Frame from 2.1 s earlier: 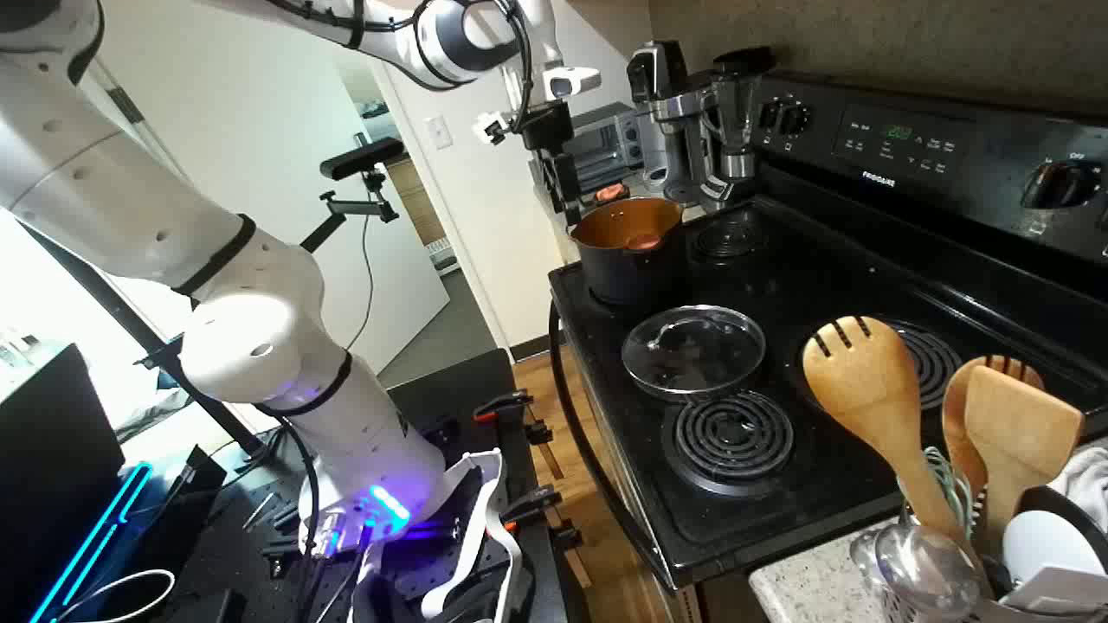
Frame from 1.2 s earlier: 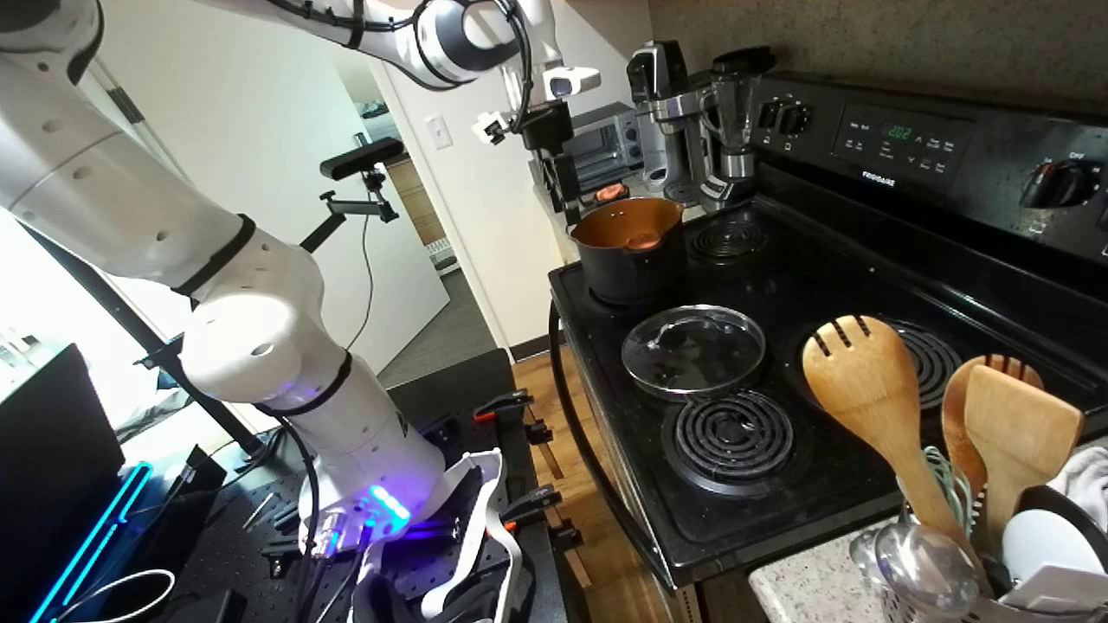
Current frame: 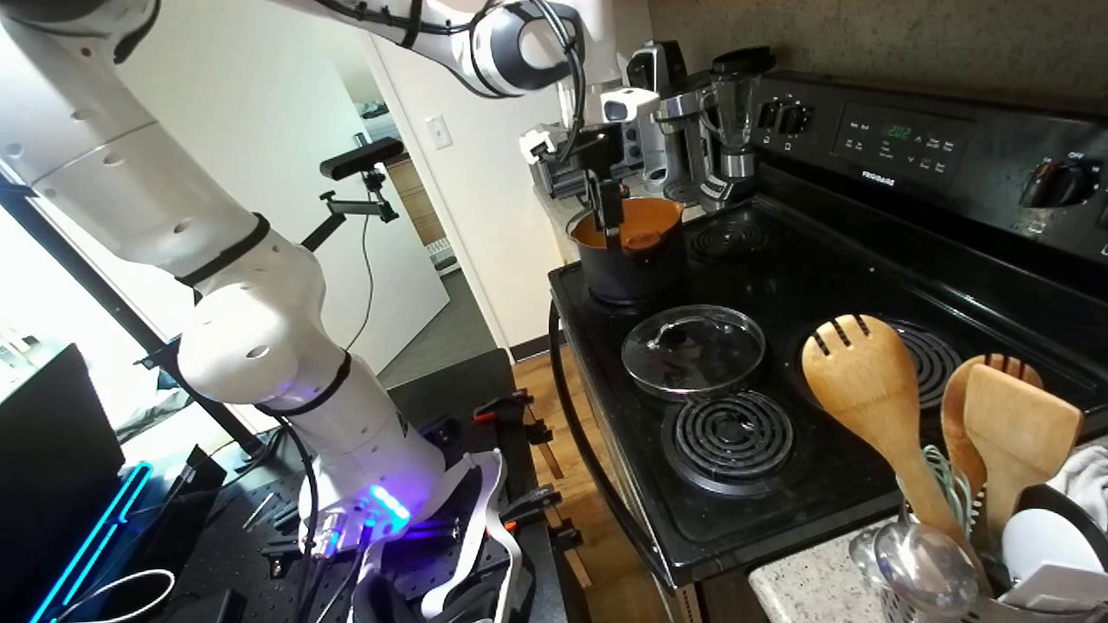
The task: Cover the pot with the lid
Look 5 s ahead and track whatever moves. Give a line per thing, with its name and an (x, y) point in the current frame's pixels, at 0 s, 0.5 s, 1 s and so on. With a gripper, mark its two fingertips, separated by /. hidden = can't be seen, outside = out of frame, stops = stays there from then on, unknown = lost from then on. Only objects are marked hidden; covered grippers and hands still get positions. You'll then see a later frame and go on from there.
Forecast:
gripper: (615, 248)/(603, 230) (653, 273)/(635, 257) (653, 274)/(635, 259) (657, 290)/(639, 273) (674, 304)/(653, 286) (695, 318)/(670, 300) (709, 318)/(683, 298) (711, 324)/(688, 300) (700, 341)/(682, 314) (698, 340)/(687, 323) (697, 334)/(694, 329)

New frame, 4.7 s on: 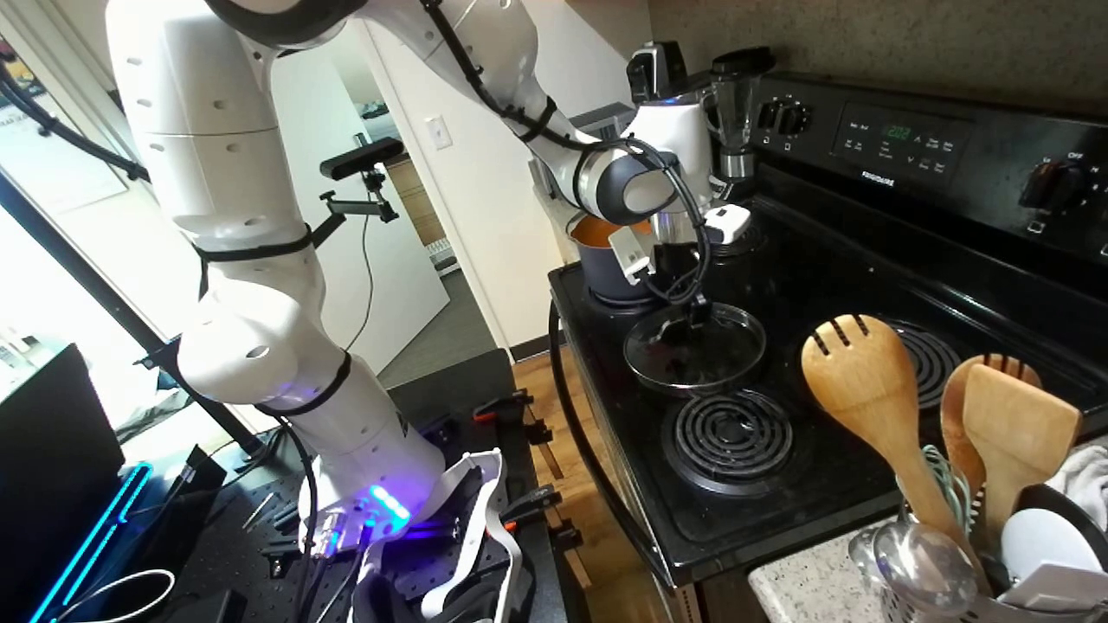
glass pot lid: (696, 346) (697, 349) (690, 339) (680, 325) (672, 309) (660, 280) (641, 253) (635, 241) stops
gripper: (698, 337)/(692, 326) (698, 335)/(695, 330) (693, 328)/(691, 325) (681, 308)/(679, 306) (672, 293)/(670, 291) (662, 257)/(660, 255) (639, 232)/(637, 231) (635, 219)/(632, 218) stops

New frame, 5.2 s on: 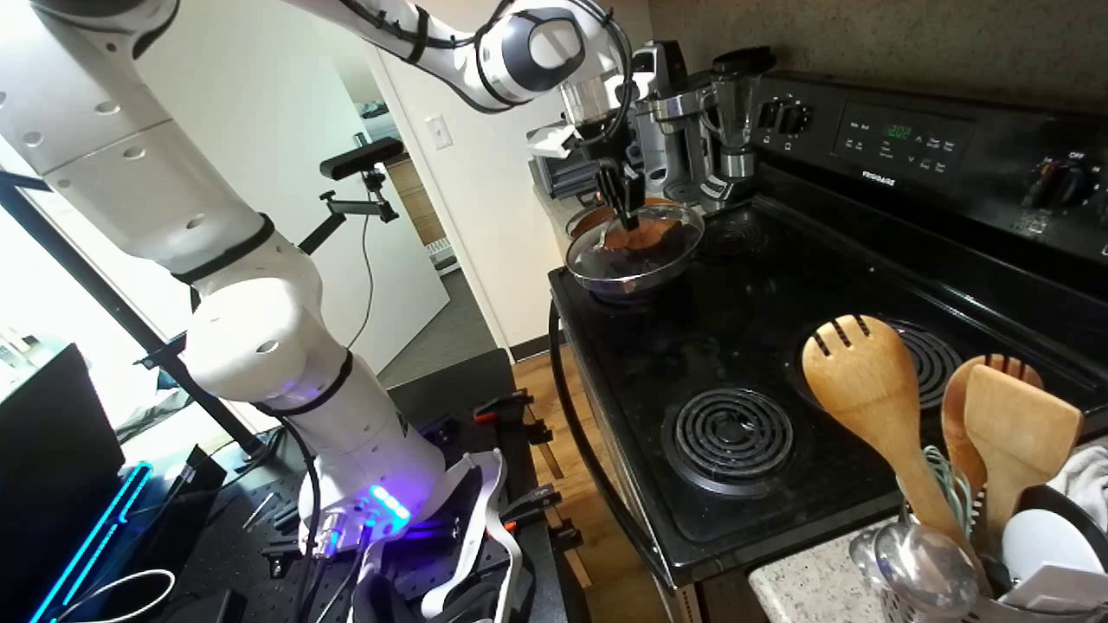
glass pot lid: (635, 247) (634, 230) (627, 210) (620, 191) (612, 181) (606, 178) (604, 176) (607, 185) (609, 193) (612, 200) (615, 205)
gripper: (635, 229)/(632, 228) (634, 213)/(631, 212) (622, 175)/(620, 175) (617, 164)/(613, 164) (609, 166)/(606, 166) (602, 163)/(599, 163) (603, 157)/(600, 158) (605, 161)/(602, 161) (610, 176)/(607, 176) (611, 181)/(608, 181) (617, 184)/(614, 184)

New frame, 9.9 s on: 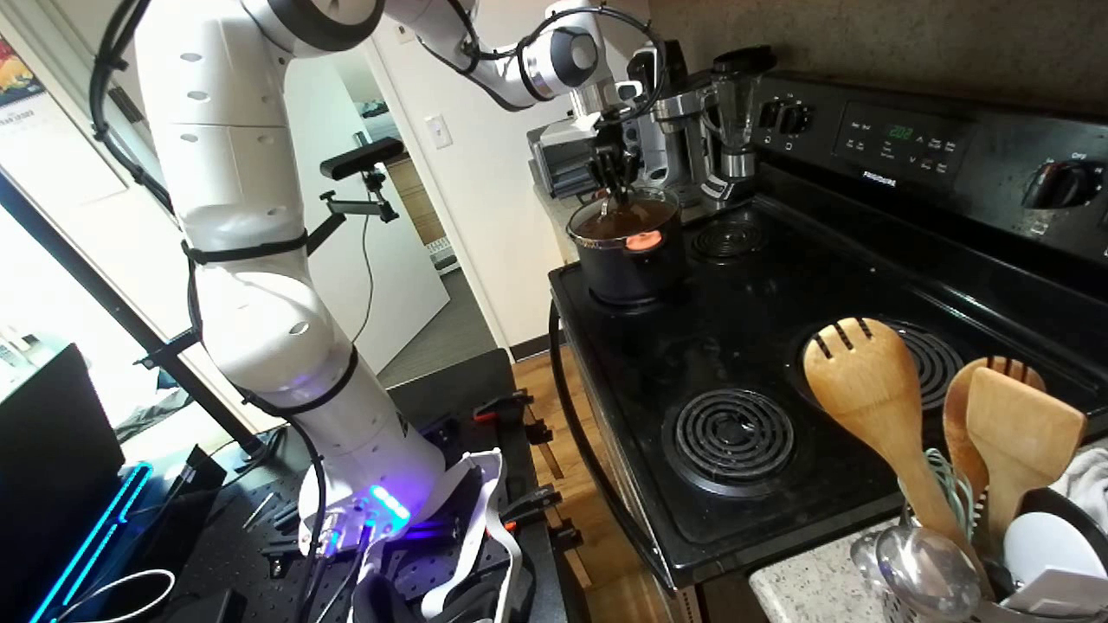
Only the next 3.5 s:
gripper: (625, 203)/(622, 203) (626, 204)/(623, 204) (629, 208)/(624, 208) (640, 205)/(616, 206) (639, 181)/(607, 184) (627, 136)/(599, 140) (640, 158)/(621, 153) (642, 200)/(627, 188)

